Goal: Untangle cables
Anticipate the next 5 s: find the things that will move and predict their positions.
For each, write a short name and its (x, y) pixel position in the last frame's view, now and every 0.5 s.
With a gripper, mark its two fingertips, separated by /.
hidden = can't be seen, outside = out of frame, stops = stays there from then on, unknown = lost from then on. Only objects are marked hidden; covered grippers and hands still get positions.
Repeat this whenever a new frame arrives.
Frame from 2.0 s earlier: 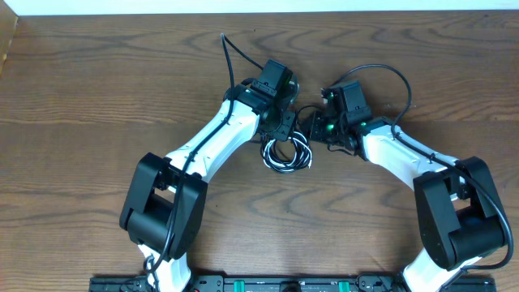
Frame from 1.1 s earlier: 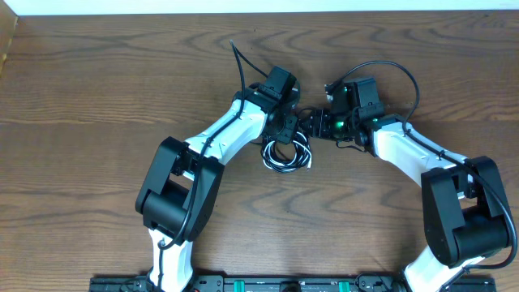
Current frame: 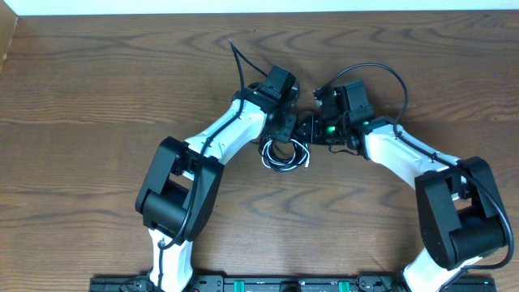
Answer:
black cable: (285, 148) (283, 149) (286, 149) (290, 149) (293, 150) (293, 150) (293, 150) (292, 150) (292, 151) (289, 144) (284, 136)
white cable: (286, 153) (284, 154) (287, 153) (291, 154) (294, 152) (294, 152) (294, 152) (293, 152) (293, 152) (287, 146) (281, 139)
robot's left gripper: (278, 128)/(290, 132) (278, 127)/(289, 132) (279, 128)/(290, 132) (280, 129)/(292, 133) (280, 128)/(292, 133) (288, 117)/(302, 123) (293, 124)/(307, 130) (293, 128)/(308, 134) (294, 133)/(306, 138) (294, 127)/(295, 128) (294, 111)/(296, 112)
robot's right gripper: (293, 132)/(300, 133) (291, 131)/(301, 132) (297, 124)/(309, 127) (309, 127)/(315, 129) (312, 127)/(312, 127) (312, 127)/(312, 127) (310, 127)/(310, 127) stops

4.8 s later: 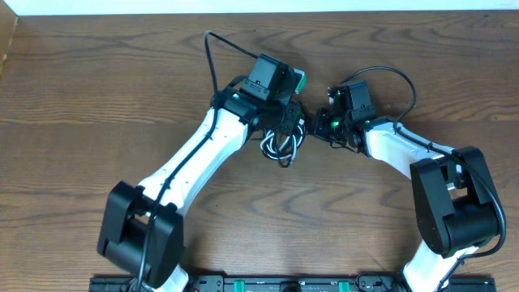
black cable: (286, 140) (281, 131) (285, 122) (284, 122) (278, 124) (276, 124) (275, 127) (274, 131) stops
white cable: (283, 141) (279, 136) (285, 128) (282, 123) (278, 122) (277, 122) stops
robot's left gripper: (294, 115)/(296, 116) (294, 107)/(295, 107) (287, 97)/(289, 97) (263, 92)/(265, 93) (225, 80)/(231, 81) (184, 84)/(226, 80) (147, 94)/(191, 74) (144, 100)/(181, 76) (211, 106)/(239, 90) (252, 116)/(277, 102) (253, 124)/(283, 107)
robot's right gripper: (307, 127)/(307, 127) (305, 127)/(305, 127) (305, 127)/(305, 127) (308, 127)/(308, 127) (308, 127)/(308, 127) (309, 126)/(309, 126) (309, 126)/(309, 126) (308, 125)/(308, 125) (316, 116)/(316, 116) stops

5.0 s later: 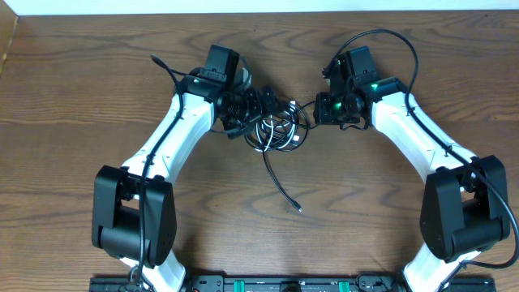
black cable: (277, 133) (278, 133) (278, 134) (272, 138) (241, 131) (237, 131) (235, 132) (234, 132) stops
white cable: (275, 126) (275, 127) (276, 127) (271, 133) (240, 127) (237, 127) (235, 127) (234, 127) (231, 127) stops
robot's left gripper: (253, 124)/(283, 107) (254, 124)/(281, 104) (263, 118)/(285, 103) (275, 117)/(276, 116) (236, 110)/(237, 110) (232, 109)/(232, 109) (232, 110)/(232, 109) (231, 109)/(232, 109) stops
robot's right gripper: (315, 115)/(315, 115) (311, 118)/(311, 118) (311, 117)/(311, 117) (315, 111)/(315, 111) (349, 49)/(349, 49) (299, 84)/(328, 85) (260, 106)/(272, 114) (275, 102)/(275, 102) (266, 108)/(284, 114) (245, 121)/(270, 130) (258, 120)/(265, 123)

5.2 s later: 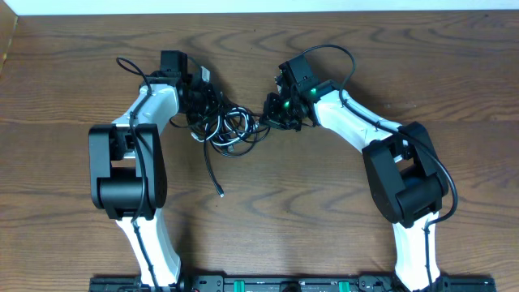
black cable: (230, 133) (228, 133) (230, 131) (237, 127) (247, 122) (254, 124) (260, 127) (266, 127) (271, 128) stops
white cable: (226, 127) (225, 127) (226, 127) (230, 126) (231, 126) (225, 131) (220, 135) (219, 134) (217, 133) stops
robot's left gripper: (227, 110)/(230, 108) (227, 110)/(230, 108) (227, 110)/(230, 108) (228, 110)/(231, 108) (231, 110)/(234, 108) (234, 110)/(237, 108) (229, 113)/(240, 105) (227, 113)/(242, 102) (221, 114)/(238, 102) stops
robot's right gripper: (260, 122)/(261, 123) (256, 118)/(256, 118) (269, 110)/(269, 110) (303, 115)/(303, 115) (349, 114)/(349, 114) (394, 123)/(394, 123) (433, 131)/(433, 131) (466, 133)/(466, 133) (485, 133)/(491, 138) (471, 118)/(500, 133) (434, 71)/(466, 81)

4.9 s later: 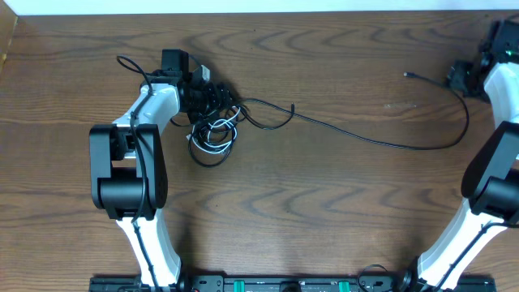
black cable: (271, 127) (271, 127) (271, 127) (272, 127) (280, 125) (293, 122) (309, 119) (311, 119) (310, 120) (309, 122) (303, 120)
white cable: (214, 133) (214, 133) (214, 132) (214, 132) (222, 125) (236, 115) (259, 109) (261, 109) (261, 109) (259, 109) (249, 112)
robot's left gripper: (218, 114)/(237, 102) (219, 114)/(240, 100) (217, 106)/(239, 91) (202, 111)/(227, 94) (189, 115)/(214, 94) (192, 115)/(217, 95) (213, 111)/(235, 99) (218, 117)/(243, 108) (227, 120)/(249, 113) (218, 116)/(228, 115) (187, 114)/(197, 115)
robot's right gripper: (447, 78)/(479, 89) (346, 72)/(372, 71) (280, 79)/(304, 69) (250, 108)/(270, 95) (263, 99)/(263, 99) (300, 91)/(300, 91) (330, 97)/(330, 97) (333, 98)/(333, 98) (333, 98)/(333, 98) (333, 98)/(333, 98) (356, 102)/(356, 102)

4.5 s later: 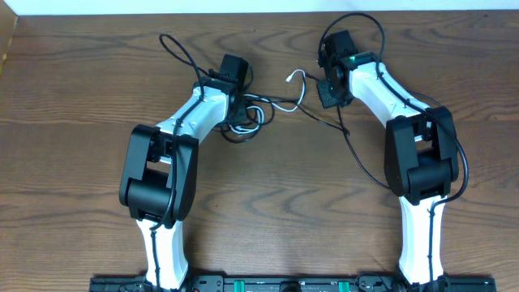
black cable: (309, 122) (303, 120) (297, 119) (297, 118) (308, 120) (312, 116) stops
white cable: (259, 109) (249, 112) (238, 114) (231, 116) (238, 117) (226, 115) (226, 114) (228, 113) stops
robot's left gripper: (218, 116)/(228, 115) (187, 114)/(197, 115) (173, 123)/(182, 120) (176, 123)/(185, 119) (184, 122)/(192, 118) (178, 121)/(187, 116) (177, 121)/(188, 115) (181, 118)/(192, 112) (188, 117)/(199, 111) stops
robot's right gripper: (333, 98)/(333, 98) (356, 102)/(356, 102) (388, 105)/(388, 105) (436, 116)/(436, 116) (460, 126)/(463, 128) (447, 113)/(465, 116) (402, 92)/(424, 93) (309, 85)/(323, 83) (247, 91)/(265, 89) (223, 110)/(242, 113) (221, 99)/(239, 105)

